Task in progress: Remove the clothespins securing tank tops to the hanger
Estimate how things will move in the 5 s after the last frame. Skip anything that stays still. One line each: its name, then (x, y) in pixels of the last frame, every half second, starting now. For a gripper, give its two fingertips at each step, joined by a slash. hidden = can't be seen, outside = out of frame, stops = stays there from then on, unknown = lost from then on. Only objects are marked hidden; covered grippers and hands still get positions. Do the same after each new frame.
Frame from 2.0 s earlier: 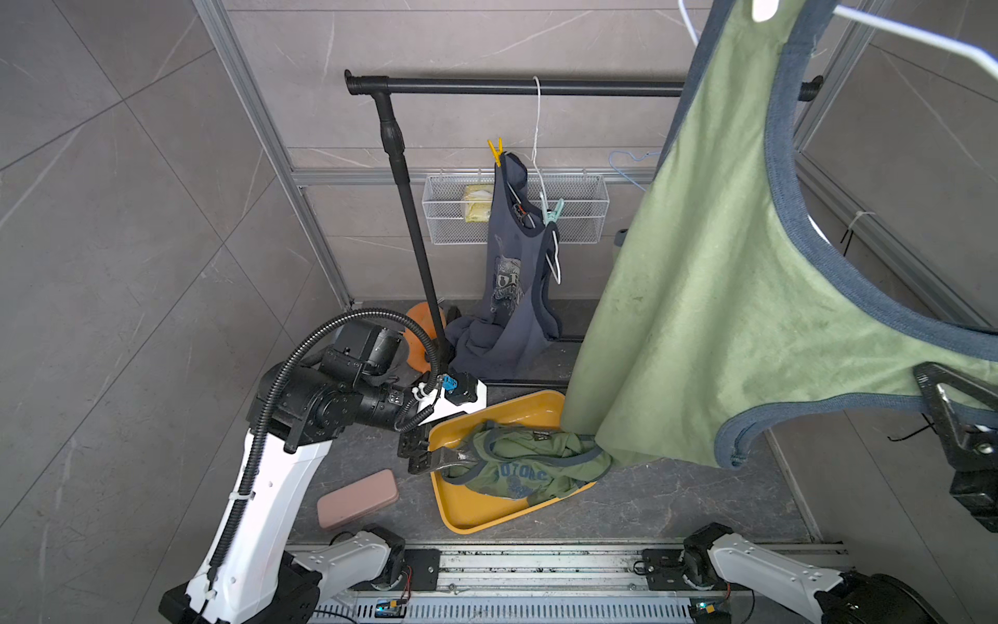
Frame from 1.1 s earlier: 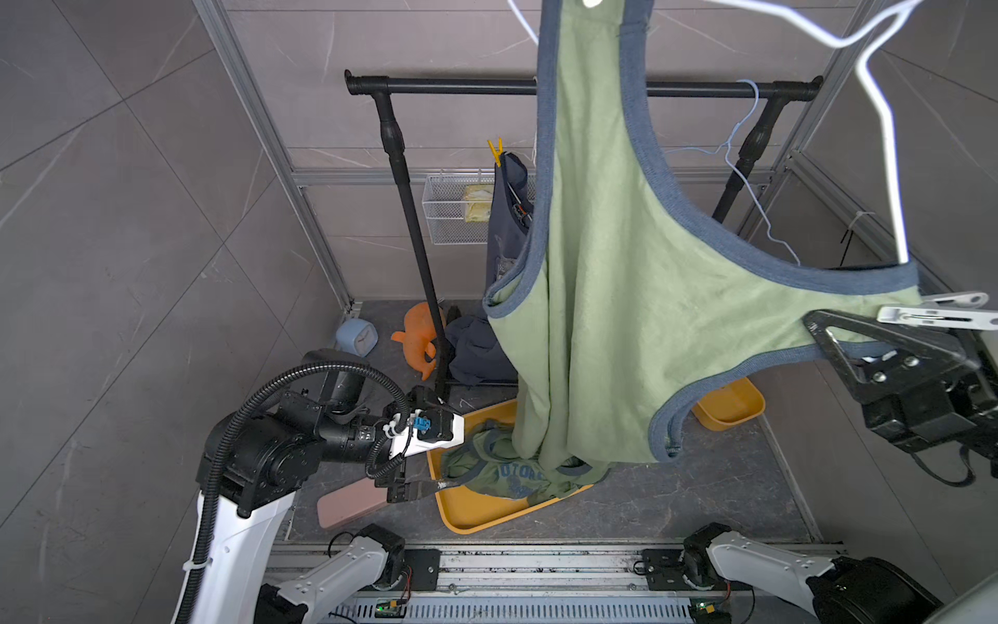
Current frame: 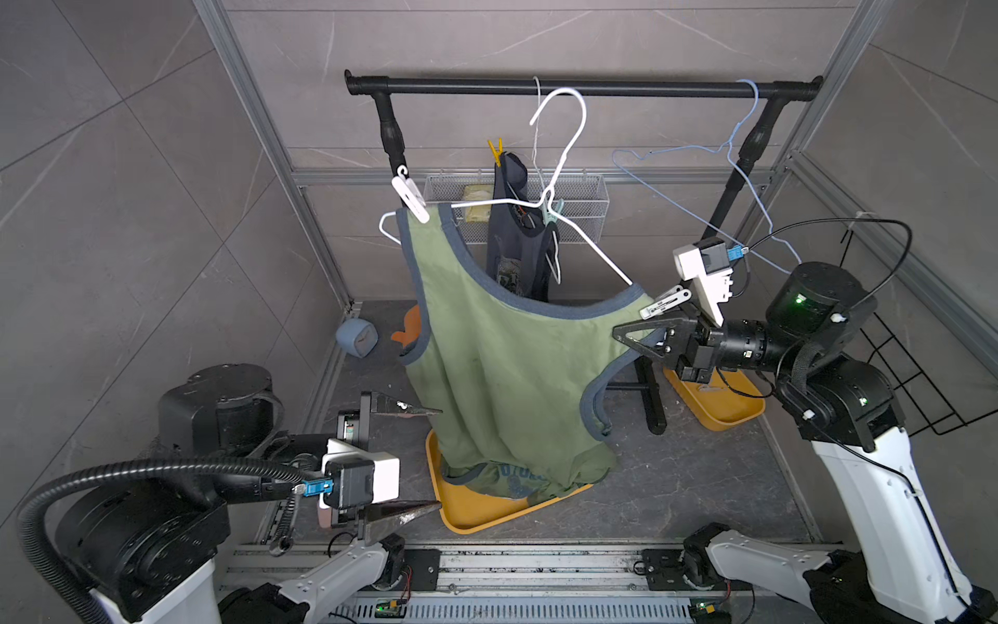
green tank top with blue trim: (511, 365) (516, 388) (521, 412) (526, 435) (522, 438) stops
white wire hanger: (522, 223) (517, 266) (512, 309) (507, 353) (499, 358) (494, 365) (486, 376) (480, 387) stops
small pale grey clothespin: (666, 303) (655, 333) (644, 364) (633, 395) (626, 396) (622, 393) (610, 388) (597, 388) stops
robot's left gripper: (445, 409)/(443, 494) (447, 375)/(453, 451) (463, 339)/(476, 388) (474, 339)/(484, 385) (468, 340)/(479, 387) (477, 362)/(479, 376) (463, 380)/(464, 382) (451, 394)/(451, 396) (457, 396)/(457, 398) stops
robot's right gripper: (613, 331)/(613, 330) (590, 381)/(590, 380) (595, 403)/(595, 402) (601, 414)/(601, 413) (594, 418)/(594, 417) (594, 418)/(594, 417) (575, 406)/(584, 387) (593, 399)/(607, 376) (596, 394)/(601, 372) (591, 396)/(591, 383) (593, 385)/(594, 380)

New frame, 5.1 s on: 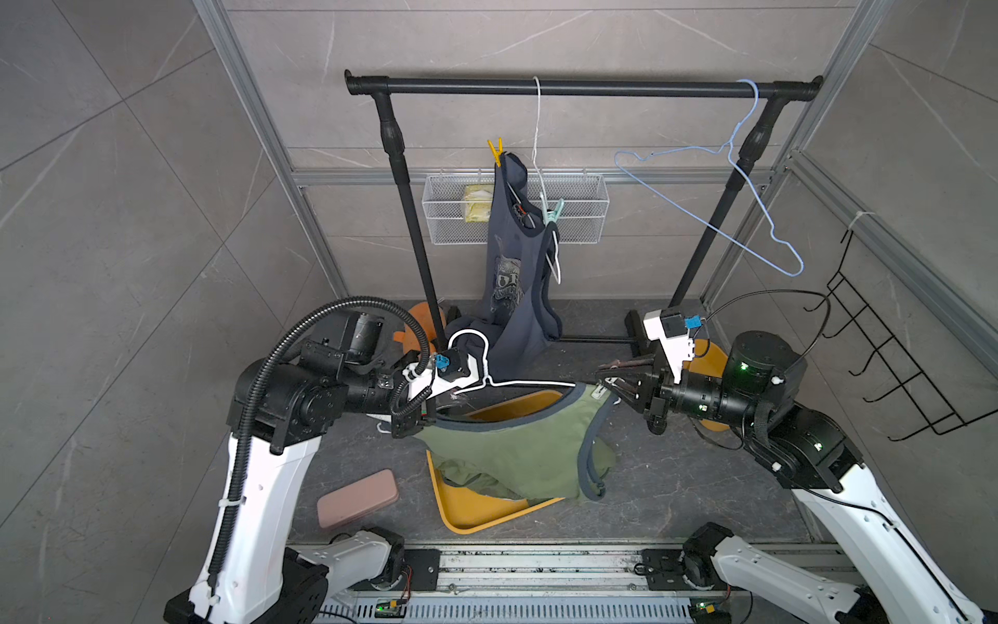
small pale grey clothespin: (602, 388) (603, 387) (610, 390) (641, 413) (639, 395) hidden hidden hidden hidden hidden hidden
robot's right gripper: (597, 374)/(600, 369) (604, 369)/(608, 368) (607, 374)/(609, 373) (639, 393)/(641, 391) (634, 384)/(637, 384) (661, 370)/(664, 370) (707, 374)/(710, 375) (702, 372)/(706, 375) (695, 369)/(710, 378) (680, 381)/(692, 390) (654, 378)/(665, 379)

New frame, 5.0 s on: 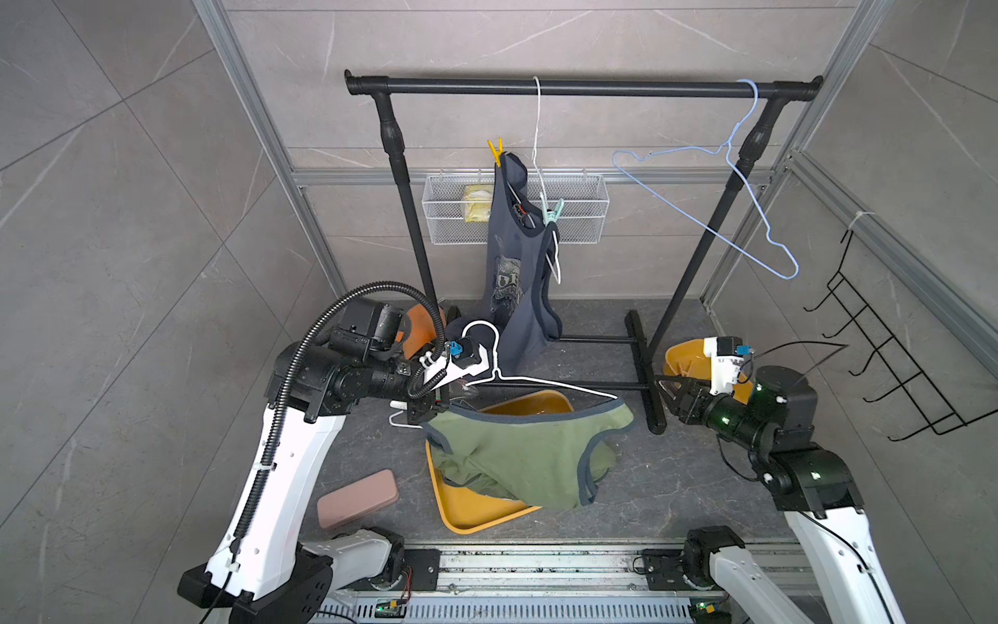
green tank top with blue trim: (527, 451) (525, 454) (523, 456) (519, 456) (512, 451) (509, 441) (512, 426) (521, 427) (526, 427) (521, 426) (513, 423)
white wire hanger: (499, 385) (499, 390) (496, 392) (489, 390) (482, 380) (492, 362) (515, 352) (531, 357) (541, 355) (533, 351) (523, 342)
large white clothespin: (401, 404) (401, 407) (398, 406) (395, 402) hidden hidden (446, 315) (455, 318) (458, 321) (440, 321) (431, 313)
robot's left gripper: (475, 392)/(475, 394) (475, 394)/(475, 396) (474, 400)/(474, 402) (466, 388)/(466, 390) (457, 372)/(460, 390) (446, 345)/(460, 389) (419, 304)/(451, 332) (419, 289)/(448, 314) (415, 292)/(423, 322) stops
robot's right gripper: (654, 378)/(665, 379) (579, 371)/(585, 358) (518, 397)/(526, 380) (499, 389)/(499, 389) (486, 374)/(486, 373) (497, 355)/(497, 354) (522, 349)/(522, 348) (542, 357)/(542, 357) (556, 361)/(556, 361) (548, 358)/(548, 358) (536, 348)/(536, 348)

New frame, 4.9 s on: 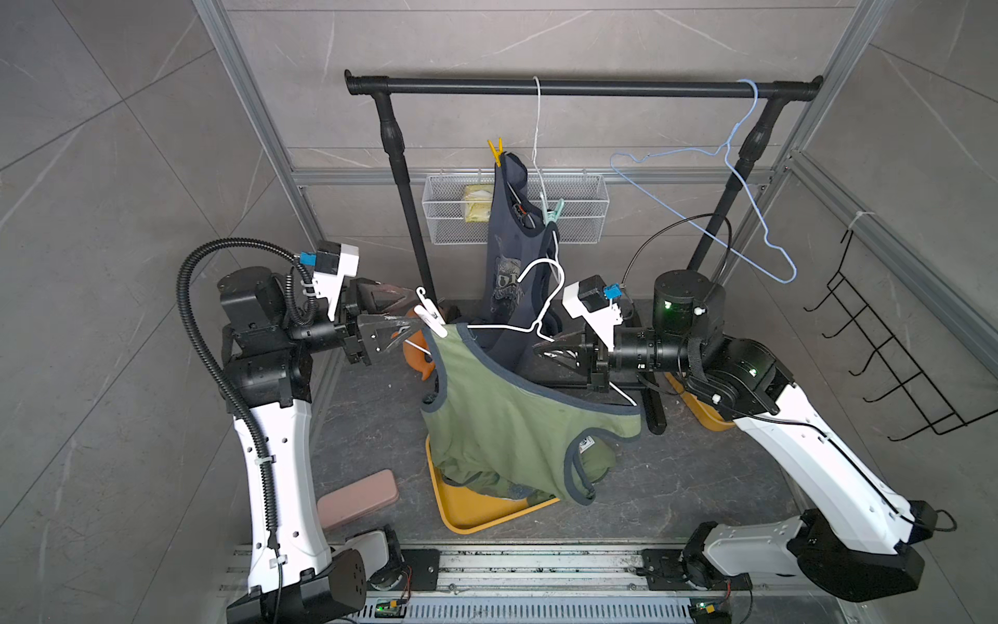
green tank top with blue trim: (513, 423) (513, 423) (515, 421) (513, 423) (510, 421) (510, 421) (505, 420) (519, 435) (519, 454) (519, 465) (519, 466)
white wire hanger: (522, 342) (526, 342) (535, 342) (528, 341) (521, 339) (522, 339) (513, 337) (510, 359) (501, 409) (499, 436) (499, 438)
robot's left gripper: (414, 295)/(421, 323) (426, 294)/(430, 326) (426, 290)/(430, 323) (434, 293)/(437, 326) (436, 296)/(437, 323) (437, 307)/(438, 314) (435, 300)/(435, 308) (433, 298)/(434, 306) (435, 307)/(436, 314) (437, 309)/(437, 316) (437, 297)/(437, 301)
robot's right gripper: (535, 350)/(535, 349) (536, 350)/(536, 350) (547, 351)/(547, 351) (537, 351)/(538, 350) (530, 348)/(530, 347) (531, 346)/(531, 346) (523, 345)/(523, 345) (516, 364)/(516, 364) (504, 412)/(504, 412) (502, 437)/(503, 435) (505, 421)/(512, 412)

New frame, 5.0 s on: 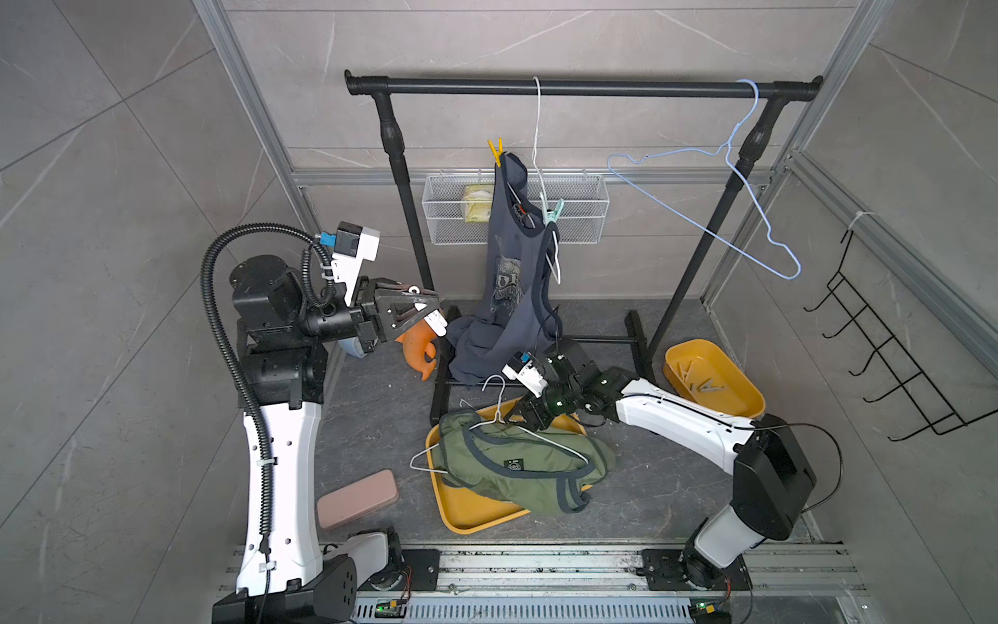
large white clothespin: (430, 314) (434, 310) (448, 318) (450, 318) (453, 317) (456, 314) (459, 315) (491, 353) (570, 374) (639, 369) hidden
robot's left gripper: (437, 297)/(437, 301) (439, 293)/(440, 297) (455, 301)/(455, 305) (463, 310)/(462, 315) (467, 308)/(466, 313) (468, 305)/(467, 313) (470, 302)/(467, 325) (456, 290)/(458, 320) (453, 310)/(461, 333) (453, 337)/(463, 364) (455, 344)/(464, 371)
robot's right gripper: (505, 421)/(512, 412) (512, 418)/(519, 405) (490, 369)/(495, 344) (458, 349)/(468, 328) (454, 340)/(459, 330) (453, 338)/(457, 329) (455, 338)/(459, 332) (488, 368)/(492, 362) (562, 403)/(567, 401) (633, 380)/(638, 382) (674, 366)/(678, 370)

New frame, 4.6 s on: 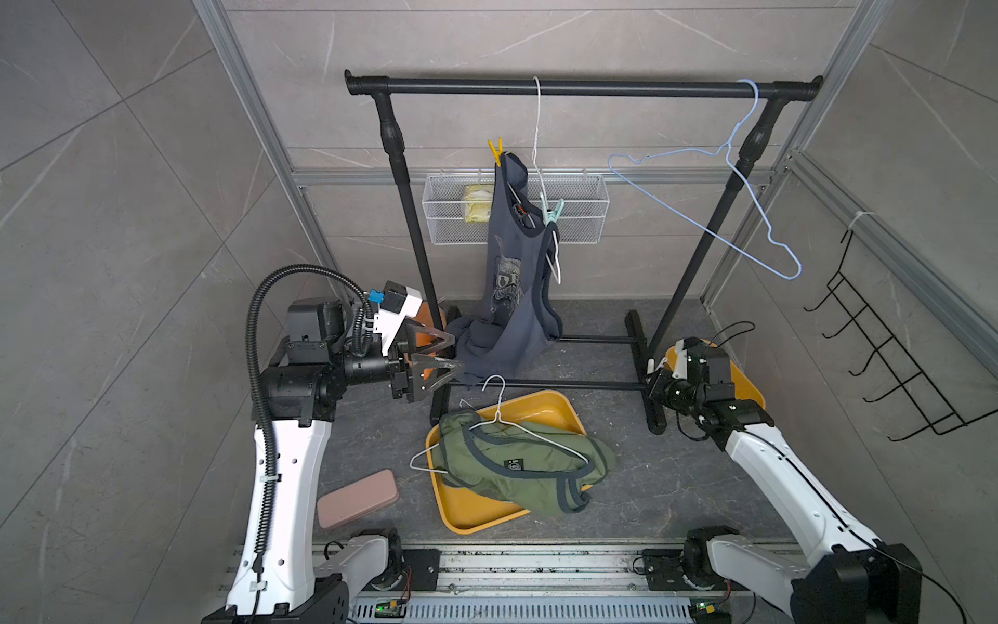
large white clothespin: (652, 367) hidden hidden hidden hidden hidden (699, 373) stops
robot's left gripper: (453, 339)/(463, 367) (455, 345)/(465, 372) (458, 350)/(467, 374) (461, 351)/(468, 373) (455, 350)/(466, 377) (450, 366)/(463, 399) (451, 373)/(463, 408) (452, 380)/(464, 415) (452, 386)/(464, 420) (449, 389)/(462, 423) (449, 396)/(461, 421)
robot's right gripper: (645, 379)/(650, 382) (679, 355)/(684, 359) (686, 366)/(691, 370) (681, 366)/(690, 374) (688, 368)/(693, 372) (568, 404)/(573, 401) (506, 424)/(515, 419) (493, 420)/(502, 415) (486, 418)/(489, 416) (486, 411)/(487, 410) (496, 406)/(496, 406)

